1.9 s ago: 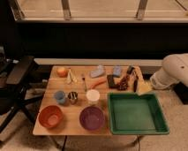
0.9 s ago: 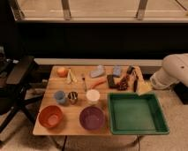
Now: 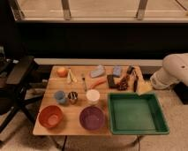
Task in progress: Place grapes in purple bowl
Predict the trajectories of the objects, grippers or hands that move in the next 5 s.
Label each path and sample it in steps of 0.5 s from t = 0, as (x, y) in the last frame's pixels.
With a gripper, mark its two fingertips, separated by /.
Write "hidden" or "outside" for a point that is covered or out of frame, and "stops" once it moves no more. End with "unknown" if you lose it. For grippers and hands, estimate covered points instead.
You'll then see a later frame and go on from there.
robot's right gripper: (141, 93)/(159, 87) (136, 82)/(156, 82) (132, 75)/(151, 83) (129, 75)/(147, 84) (113, 75)/(129, 83) (110, 71)/(126, 77) (110, 70)/(126, 77) (116, 69)/(132, 77) (118, 71)/(133, 80) (119, 74)/(132, 84) (120, 78)/(131, 88)

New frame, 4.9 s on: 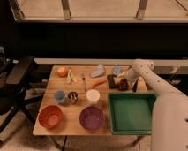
bunch of dark red grapes: (123, 84) (123, 84) (121, 83) (118, 77) (114, 72) (110, 72) (109, 75) (107, 83) (104, 89) (102, 95) (100, 99)
robot's right gripper: (119, 77)/(132, 87) (122, 81)/(128, 86) (125, 82)/(126, 82) (123, 73)/(124, 73) (119, 66)/(120, 66) (115, 67)/(116, 67) (113, 68)/(114, 69) (111, 78)/(112, 78) (108, 84)/(109, 85) (106, 88)/(107, 88) (103, 93)/(104, 93)

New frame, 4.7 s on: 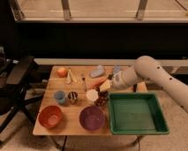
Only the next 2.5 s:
bunch of dark red grapes: (101, 97) (100, 101) (95, 108) (93, 114) (93, 117) (93, 118)
robot's right gripper: (105, 90)/(105, 90) (102, 95)/(103, 95) (97, 102)/(97, 102) (93, 108)/(96, 107) (89, 109)/(101, 109) (89, 109)/(104, 110)

